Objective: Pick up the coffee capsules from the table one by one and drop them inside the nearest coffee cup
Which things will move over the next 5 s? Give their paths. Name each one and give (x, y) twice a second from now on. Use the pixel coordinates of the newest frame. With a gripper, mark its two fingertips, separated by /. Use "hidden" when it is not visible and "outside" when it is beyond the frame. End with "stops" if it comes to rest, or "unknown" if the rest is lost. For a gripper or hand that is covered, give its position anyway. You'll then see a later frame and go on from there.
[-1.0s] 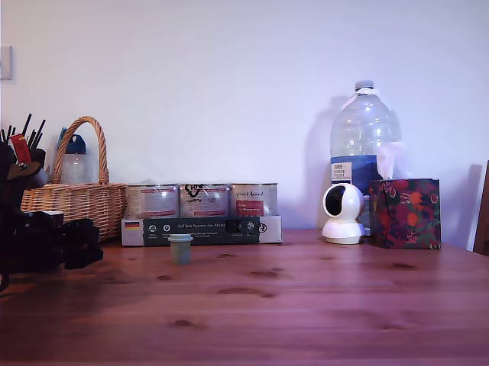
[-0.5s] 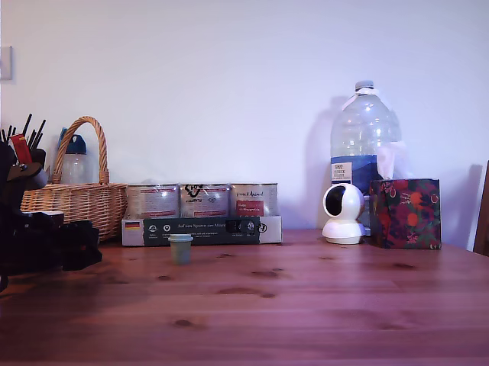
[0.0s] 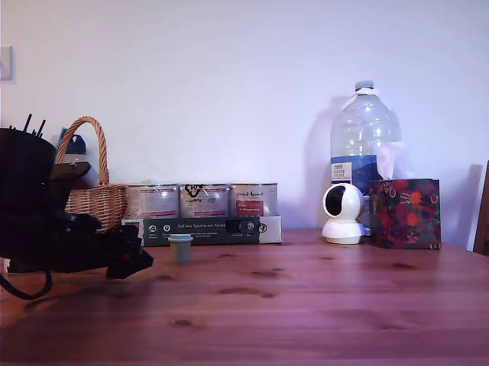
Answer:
pale green coffee capsule: (180, 249) (180, 249) (180, 249) (180, 249) hidden hidden (177, 250) (170, 231) (159, 195) (108, 183) (42, 165)
gripper: (117, 262)/(146, 262) (135, 263)/(164, 264) (141, 269)/(169, 269) (162, 249)/(189, 249) (170, 257)/(197, 257) (175, 258)/(196, 259) (179, 260)/(191, 260) (169, 256)/(182, 255) (158, 204)/(171, 202) (106, 198)/(121, 197) (33, 171)/(50, 171)

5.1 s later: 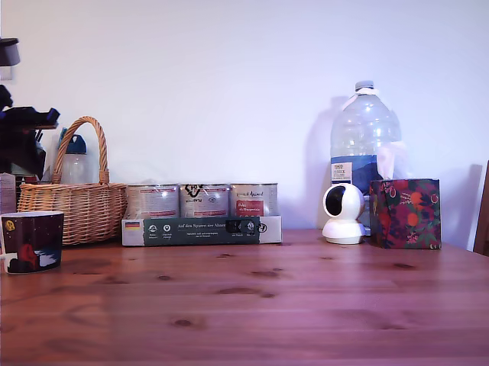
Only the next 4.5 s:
pale green coffee capsule: (28, 160) (30, 164) (31, 169) (32, 173) (26, 188) hidden hidden hidden hidden hidden
gripper: (24, 172)/(41, 172) (5, 177)/(23, 176) (19, 178)/(35, 177) (22, 188)/(38, 187) (14, 213)/(30, 212) (14, 209)/(30, 208) (9, 206)/(41, 205) (38, 182)/(59, 179) (38, 154)/(38, 154) outside

